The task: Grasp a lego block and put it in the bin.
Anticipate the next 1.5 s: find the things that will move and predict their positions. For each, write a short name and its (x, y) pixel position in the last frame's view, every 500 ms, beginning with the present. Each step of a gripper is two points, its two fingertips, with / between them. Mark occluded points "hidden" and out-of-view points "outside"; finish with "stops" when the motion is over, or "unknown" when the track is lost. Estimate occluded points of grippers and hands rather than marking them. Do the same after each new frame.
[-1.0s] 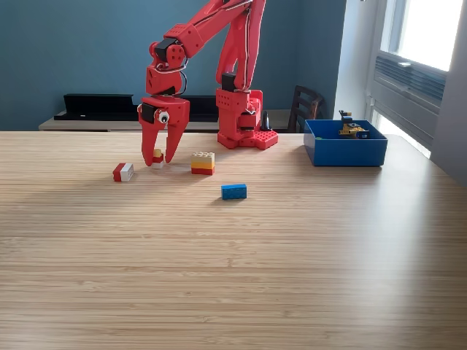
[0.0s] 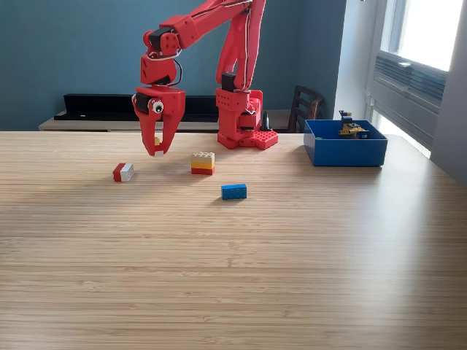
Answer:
small tan, red and white lego stack: (158, 147) (189, 122) (271, 118) (338, 113)
gripper: (161, 156)/(155, 157) (173, 124)/(167, 123) (313, 124)/(315, 124) (354, 116)/(360, 116)

